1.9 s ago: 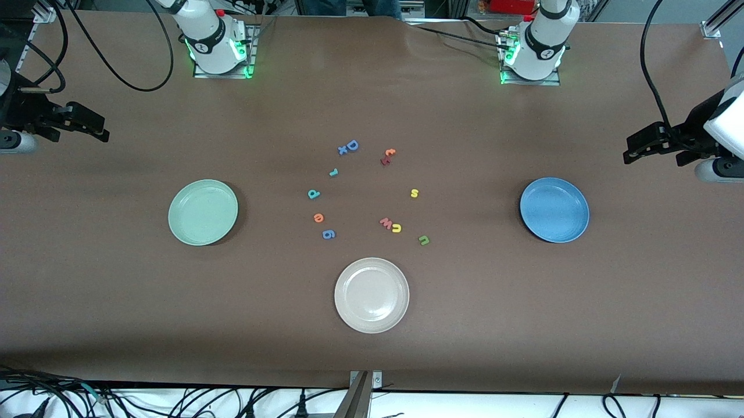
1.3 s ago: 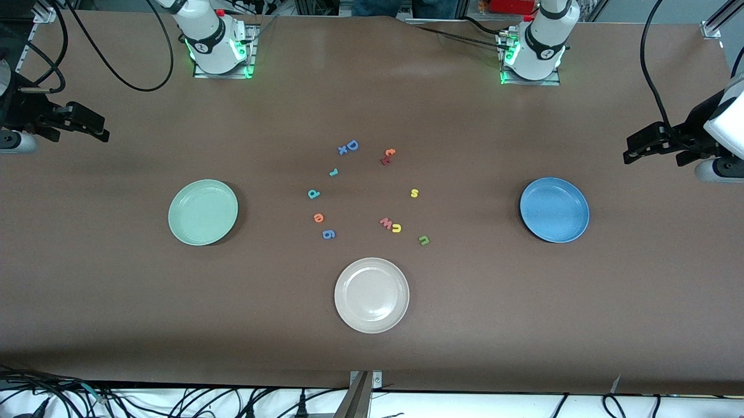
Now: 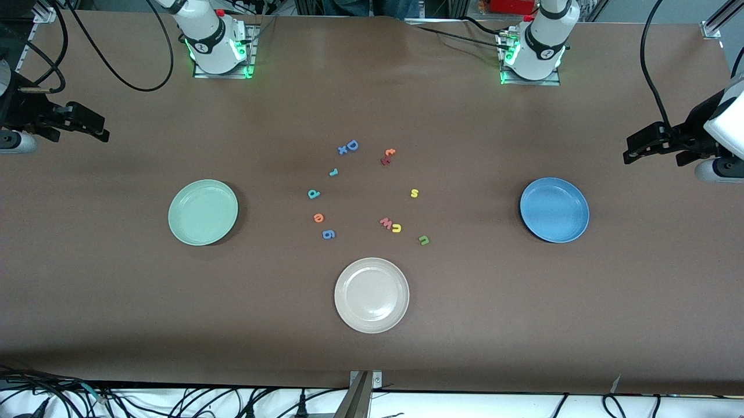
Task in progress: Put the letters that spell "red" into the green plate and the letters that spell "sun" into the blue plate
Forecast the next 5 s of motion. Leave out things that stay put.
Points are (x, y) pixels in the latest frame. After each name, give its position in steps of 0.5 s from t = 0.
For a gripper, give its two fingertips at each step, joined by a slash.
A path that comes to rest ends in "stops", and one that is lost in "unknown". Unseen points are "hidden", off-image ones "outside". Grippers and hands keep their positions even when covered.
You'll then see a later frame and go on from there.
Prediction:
robot's left gripper: (626, 158)/(675, 161) (626, 158)/(675, 161) (625, 161)/(674, 164) (595, 157)/(639, 160) (539, 133)/(579, 142) (500, 130)/(534, 140) (455, 137)/(487, 145) (437, 148)/(468, 147) (434, 177)/(465, 174) (415, 184)/(444, 179) (405, 182)/(431, 177)
robot's right gripper: (60, 138)/(106, 138) (69, 139)/(114, 138) (173, 163)/(214, 162) (247, 192)/(282, 188) (272, 210)/(305, 206) (307, 217)/(334, 214) (310, 219)/(329, 217) (309, 219)/(325, 217) (313, 219)/(322, 218) (295, 226)/(304, 226) (234, 220)/(244, 220)

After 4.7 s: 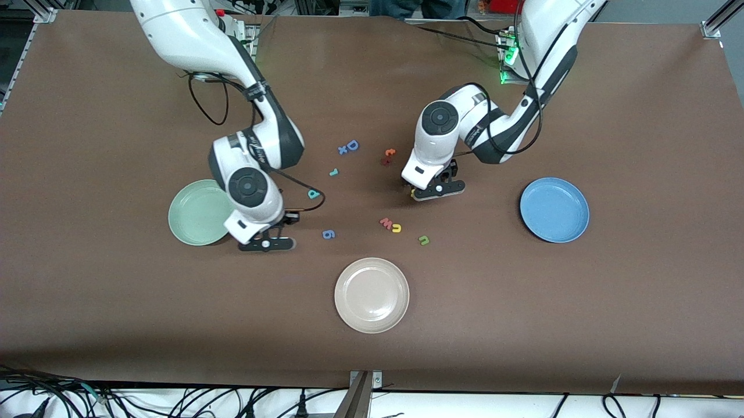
robot's left gripper: (412, 185)/(440, 179) (408, 185)/(432, 181) (406, 188)/(430, 184) (407, 189)/(428, 187) (406, 193)/(427, 191) (406, 193)/(424, 192) (412, 195)/(421, 194) (417, 199)/(425, 198) (434, 210)/(443, 210) (466, 218)/(475, 219) (535, 231)/(544, 234)
robot's right gripper: (273, 225)/(283, 224) (211, 217)/(222, 217) (193, 211)/(212, 211) (189, 212)/(219, 212) (197, 216)/(228, 217) (226, 208)/(256, 212) (264, 194)/(291, 204) (286, 188)/(310, 202) (290, 187)/(311, 202) (300, 188)/(318, 202) (304, 188)/(318, 200)

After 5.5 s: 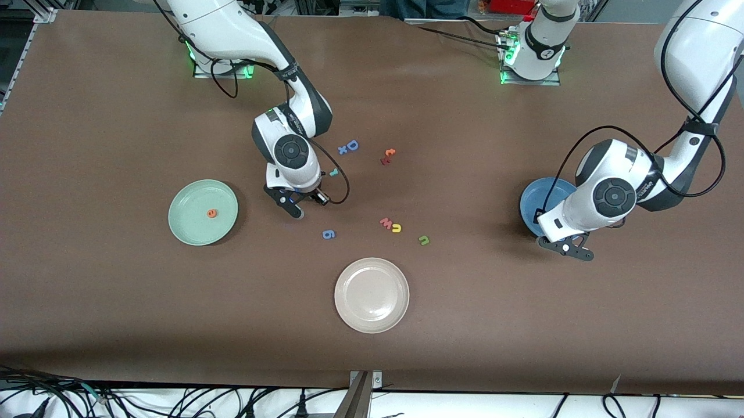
robot's left gripper: (545, 225)/(554, 228) (537, 219)/(552, 224) (519, 217)/(543, 223) (463, 209)/(492, 211) (419, 203)/(450, 203) (416, 212)/(447, 220) (423, 230)/(449, 247) (425, 227)/(444, 248) (421, 222)/(439, 242) (420, 228)/(436, 245) (421, 233)/(437, 251)
robot's right gripper: (307, 190)/(317, 200) (309, 193)/(316, 199) (281, 198)/(289, 202) (221, 200)/(230, 203) (195, 198)/(204, 199) (188, 198)/(209, 199) (207, 195)/(234, 199) (251, 181)/(272, 189) (303, 167)/(320, 179) (324, 167)/(338, 179) (326, 166)/(338, 177)

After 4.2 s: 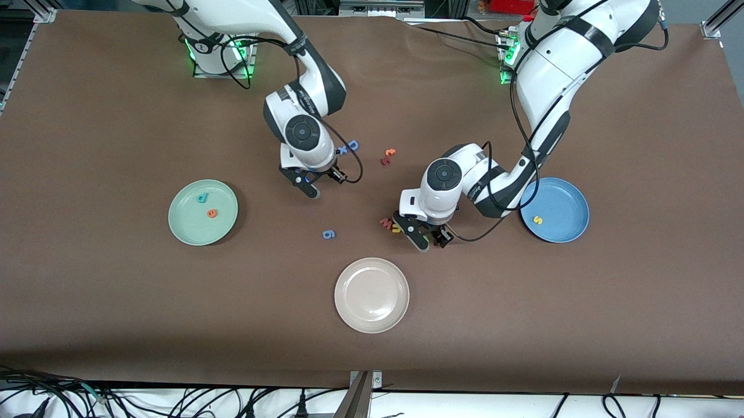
robot's left gripper: (420, 224)/(436, 242) (421, 232)/(438, 250) (419, 234)/(436, 252) (418, 235)/(433, 251) (420, 239)/(429, 248) (428, 246)/(435, 253) (455, 257)/(461, 263) (489, 252)/(496, 258) (526, 240)/(534, 245) (546, 219)/(554, 224) (551, 208)/(559, 212)
robot's right gripper: (321, 165)/(336, 178) (324, 167)/(336, 179) (327, 167)/(337, 177) (331, 171)/(334, 174) (321, 176)/(325, 179) (250, 188)/(255, 190) (196, 203)/(201, 204) (187, 214)/(193, 215) (184, 218)/(190, 218) (179, 218)/(199, 219) (179, 219)/(206, 220)

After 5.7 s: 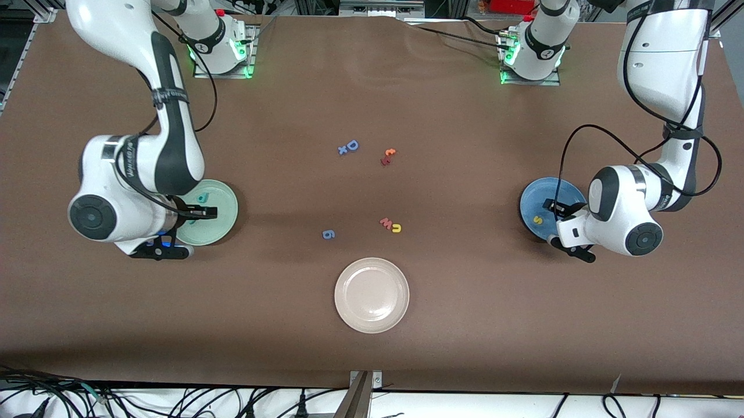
robot's left gripper: (546, 205)/(564, 213) (513, 208)/(543, 219) (453, 202)/(487, 205) (424, 206)/(451, 226) (410, 199)/(420, 229) (411, 209)/(411, 237) (404, 210)/(403, 236) (397, 209)/(395, 233) (396, 210)/(394, 234) (395, 212)/(393, 235) (394, 218)/(393, 234)
robot's right gripper: (178, 210)/(210, 211) (159, 196)/(197, 197) (136, 183)/(178, 182) (130, 180)/(172, 180) (122, 164)/(165, 163) (92, 163)/(135, 161) (81, 137)/(128, 135) (72, 133)/(118, 133) stops

